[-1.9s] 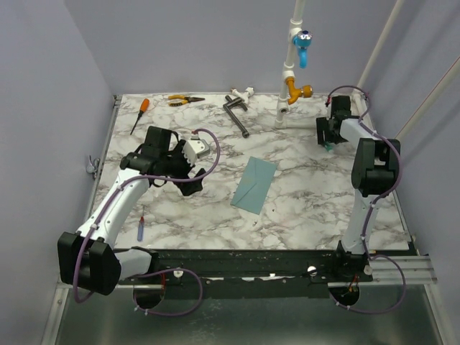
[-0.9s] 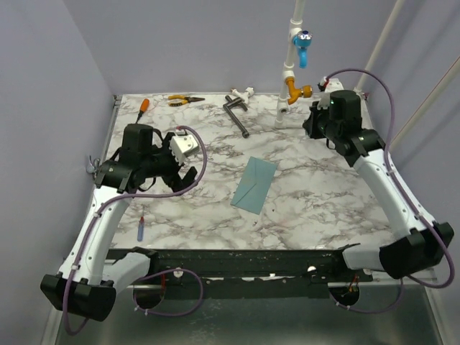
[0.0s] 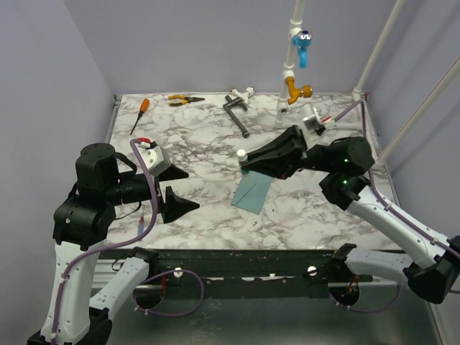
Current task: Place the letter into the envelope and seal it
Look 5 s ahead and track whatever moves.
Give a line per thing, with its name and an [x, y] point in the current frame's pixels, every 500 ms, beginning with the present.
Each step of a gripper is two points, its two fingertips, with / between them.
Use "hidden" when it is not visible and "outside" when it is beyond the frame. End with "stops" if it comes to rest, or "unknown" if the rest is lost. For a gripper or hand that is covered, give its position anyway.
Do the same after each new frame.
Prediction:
green and white glue stick: [244, 162] [204, 188] [194, 191] [191, 192] [189, 193] [190, 192] [191, 192] [189, 192] [187, 191] [180, 181] [172, 167]
robot's left gripper: [190, 176]/[200, 204] [190, 180]/[200, 213] [196, 185]/[201, 207] [199, 192]/[201, 201] [199, 192]/[201, 201] [199, 193]/[200, 196] [197, 187]/[198, 190] [192, 185]/[193, 188] [192, 185]/[193, 188] [192, 184]/[193, 187] [181, 162]/[183, 165]
robot's right gripper: [243, 159]/[242, 158] [202, 185]/[202, 183] [191, 190]/[191, 188] [186, 193]/[186, 191] [187, 197]/[184, 184] [182, 186]/[181, 184] [196, 198]/[194, 170] [193, 207]/[193, 183] [187, 205]/[184, 187] [185, 199]/[184, 196] [167, 179]/[168, 176]

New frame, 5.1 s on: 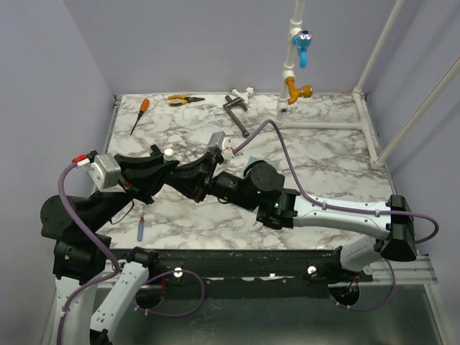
green and white glue stick: [169, 163] [175, 167] [182, 182] [183, 187] [183, 188] [180, 182] [173, 169] [175, 169] [187, 181] [189, 187] [189, 187]
robot's left gripper: [177, 156]/[179, 159] [180, 160]/[183, 162] [188, 175]/[190, 178] [191, 181]/[192, 185] [191, 182]/[192, 186] [185, 172]/[186, 176] [178, 161]/[180, 162] [177, 160]/[180, 162] [191, 177]/[192, 180] [193, 183]/[194, 186] [193, 183]/[194, 186]
robot's right gripper: [163, 172]/[164, 170] [162, 182]/[174, 161] [189, 206]/[184, 176] [183, 206]/[177, 192] [182, 205]/[176, 193] [174, 187]/[174, 185] [171, 175]/[172, 173] [171, 174]/[177, 167] [190, 200]/[190, 171] [196, 203]/[189, 178] [195, 202]/[188, 184]

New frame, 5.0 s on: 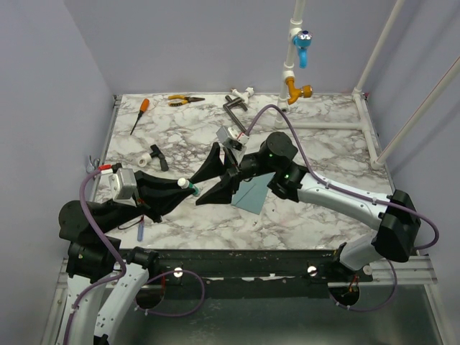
green and white glue stick: [189, 187] [187, 184] [185, 181] [185, 180] [185, 180] [185, 181] [182, 177] [180, 176] [180, 177] [187, 174] [219, 157]
robot's left gripper: [193, 183]/[194, 186] [192, 182]/[194, 185] [189, 176]/[191, 179] [189, 175]/[191, 178] [189, 176]/[191, 179] [189, 176]/[191, 179] [188, 173]/[189, 176] [185, 169]/[187, 172] [186, 172]/[188, 174] [176, 162]/[193, 179] [149, 154]/[177, 169]
robot's right gripper: [195, 202]/[188, 184] [192, 195]/[191, 193] [189, 180]/[188, 176] [193, 199]/[187, 178] [189, 197]/[184, 184] [188, 196]/[184, 185] [184, 185]/[183, 182] [180, 181]/[181, 178] [173, 187]/[180, 173] [177, 184]/[179, 179] [215, 162]/[218, 159]

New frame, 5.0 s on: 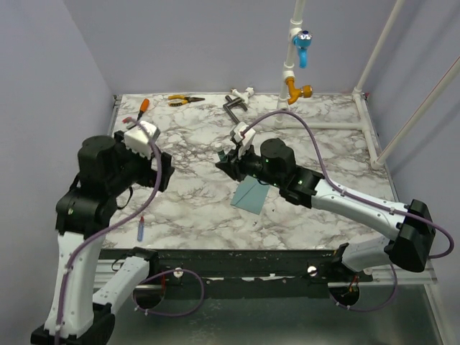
green and white glue stick: [221, 155] [225, 169] [230, 170] [233, 170] [235, 170] [235, 171] [225, 185] [210, 190] [205, 201] [201, 207] [197, 208]
robot's left gripper: [146, 154]/[174, 168] [120, 171]/[146, 176] [125, 172]/[144, 176] [125, 175]/[140, 177] [130, 180]/[138, 181] [133, 180]/[135, 180] [142, 150]/[145, 151] [183, 190]/[185, 192] [187, 204]/[188, 206] stops
robot's right gripper: [217, 163]/[219, 160] [223, 178]/[225, 174] [227, 178]/[228, 174] [230, 175]/[232, 171] [230, 174]/[232, 170] [231, 173]/[233, 169] [222, 194]/[223, 189] [205, 200]/[205, 196] [206, 213]/[206, 208] [204, 215]/[204, 210] [201, 216]/[201, 211]

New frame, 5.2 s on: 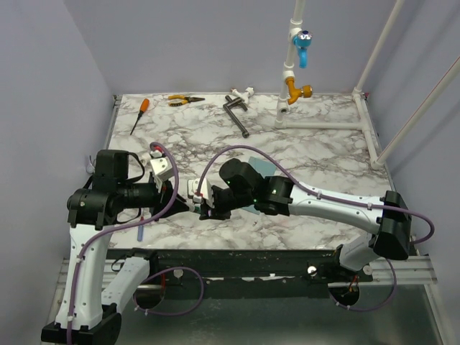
green and white glue stick: [195, 208] [197, 206] [199, 204] [199, 202] [197, 191] [202, 181] [202, 188] [198, 191] hidden hidden [193, 170]
robot's left gripper: [189, 204]/[190, 207] [189, 205]/[190, 207] [193, 205]/[194, 207] [194, 201]/[195, 203] [182, 177]/[194, 205] [177, 175]/[190, 203] [183, 165]/[192, 198] [188, 180]/[192, 208] [192, 179]/[194, 199] [195, 187]/[196, 193] [191, 174]/[192, 179]
robot's right gripper: [199, 216]/[199, 212] [200, 215]/[200, 211] [202, 215]/[202, 210] [201, 211]/[202, 206] [195, 193]/[196, 188] [197, 186]/[198, 181] [194, 198]/[194, 192] [191, 194]/[192, 189] [190, 193]/[190, 188] [190, 193]/[190, 188] [188, 194]/[192, 175]

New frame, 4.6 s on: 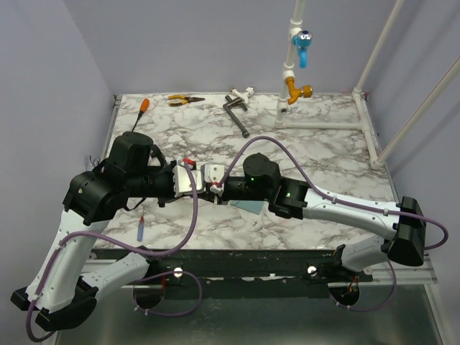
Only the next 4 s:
green and white glue stick: hidden [193, 170] hidden hidden hidden [133, 196] [133, 198] hidden hidden
robot's left gripper: [195, 187]/[196, 193] [186, 167]/[188, 171] [142, 177]/[146, 179] [139, 183]/[142, 185] [139, 182]/[142, 184] [138, 184]/[144, 189] [129, 177]/[148, 190] [127, 174]/[147, 187] [151, 148]/[174, 163]
robot's right gripper: [190, 193]/[190, 188] [188, 195]/[196, 168] [207, 186]/[223, 163] [208, 185]/[224, 162] [208, 184]/[224, 161] [208, 184]/[224, 161] [208, 185]/[224, 161] [208, 185]/[224, 161] [267, 143]/[289, 139]

